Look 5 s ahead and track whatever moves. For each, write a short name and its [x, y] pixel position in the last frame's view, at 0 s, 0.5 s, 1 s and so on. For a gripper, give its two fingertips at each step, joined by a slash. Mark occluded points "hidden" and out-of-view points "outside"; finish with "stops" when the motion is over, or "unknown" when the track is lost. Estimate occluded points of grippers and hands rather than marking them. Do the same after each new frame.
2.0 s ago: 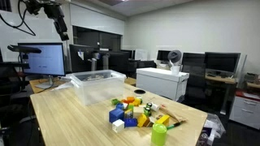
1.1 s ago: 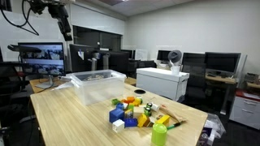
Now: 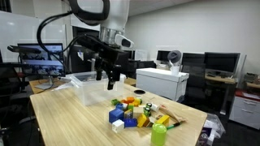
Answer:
large blue block: [117, 116] [117, 116] [117, 116] [115, 110] [114, 105] [105, 86] [94, 64] [96, 79] [97, 89] stops
gripper: [110, 90]/[99, 81] [120, 108]/[107, 101] [123, 116]/[110, 109] [121, 123]/[110, 117] [121, 112]/[114, 108] [116, 71]/[111, 71] [100, 58]/[96, 58] [106, 68]/[101, 68] [113, 84]/[108, 79] [118, 103]/[110, 96] [123, 110]/[113, 103]

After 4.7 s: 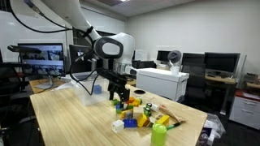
blue and green block stack: [119, 108] [119, 108] [116, 96] [111, 82] [103, 75] [101, 84] [100, 92] stops
gripper: [121, 107]/[111, 100] [124, 112]/[115, 106] [121, 108]/[117, 106] [116, 83]/[112, 82] [107, 71]/[104, 70] [115, 74]/[108, 71] [123, 89]/[116, 84] [126, 106]/[118, 100] [136, 107]/[124, 102] [133, 110]/[120, 104] [131, 112]/[121, 107]

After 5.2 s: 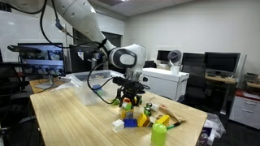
white and red block: [126, 103] [127, 99] [127, 79] [117, 63] [106, 76] [94, 90] [89, 96] stops
green and orange block: [128, 106] [130, 103] [130, 84] [120, 64] [112, 77] [103, 89] [99, 95] stops
gripper: [131, 112]/[121, 108] [132, 108]/[122, 104] [133, 87]/[124, 85] [122, 65]/[113, 64] [103, 71]/[95, 70] [108, 68]/[98, 66] [125, 68]/[115, 65] [134, 81]/[126, 77] [138, 94]/[133, 88] [137, 110]/[134, 102] [139, 118]/[136, 108]

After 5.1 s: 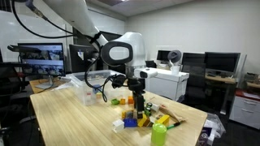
cream block: [139, 112] [139, 112] [139, 112] [140, 111] [141, 110] [142, 109] [143, 109] [143, 109] stops
gripper: [140, 118]/[137, 109] [144, 112]/[140, 104] [143, 118]/[140, 109] [145, 119]/[141, 110] [146, 113]/[142, 105] [146, 114]/[142, 105] [146, 115]/[142, 108] [144, 112]/[143, 111] [145, 107]/[143, 104] [145, 107]/[142, 100] [145, 110]/[142, 102]

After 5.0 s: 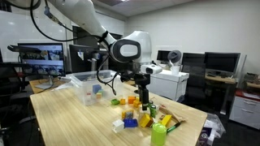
green and orange block: [99, 95] [99, 95] [99, 95] [99, 95] [99, 95] [99, 95] [100, 95] [106, 95] stops
yellow, brown and white block stack: [148, 121] [148, 121] [148, 121] [150, 119] [147, 99] [127, 70] [97, 73] [96, 94] stops
gripper: [145, 110]/[142, 102] [140, 115]/[139, 107] [140, 120]/[138, 112] [142, 119]/[141, 114] [141, 99]/[139, 95] [124, 66]/[122, 64] [86, 72]/[84, 71] [86, 73]/[82, 70] [109, 67]/[106, 63] [113, 93]/[114, 86] [122, 114]/[123, 104]

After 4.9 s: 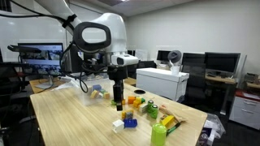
dark blue brick: [130, 123] [130, 123] [130, 123] [130, 123] [130, 123] [130, 123] [130, 123] [130, 121] [130, 116] [126, 105] [116, 93]
yellow and grey block: [127, 114] [127, 114] [127, 114] [127, 114] [127, 114] [127, 114] [128, 115] hidden hidden [132, 110] [132, 110]
gripper: [120, 110]/[121, 101] [124, 114]/[123, 105] [129, 113]/[126, 105] [129, 115]/[124, 107] [131, 118]/[126, 109] [131, 123]/[125, 114] [131, 127]/[126, 117] [127, 125]/[125, 121] [127, 124]/[126, 120] [128, 100]/[126, 98] [113, 72]/[110, 71]

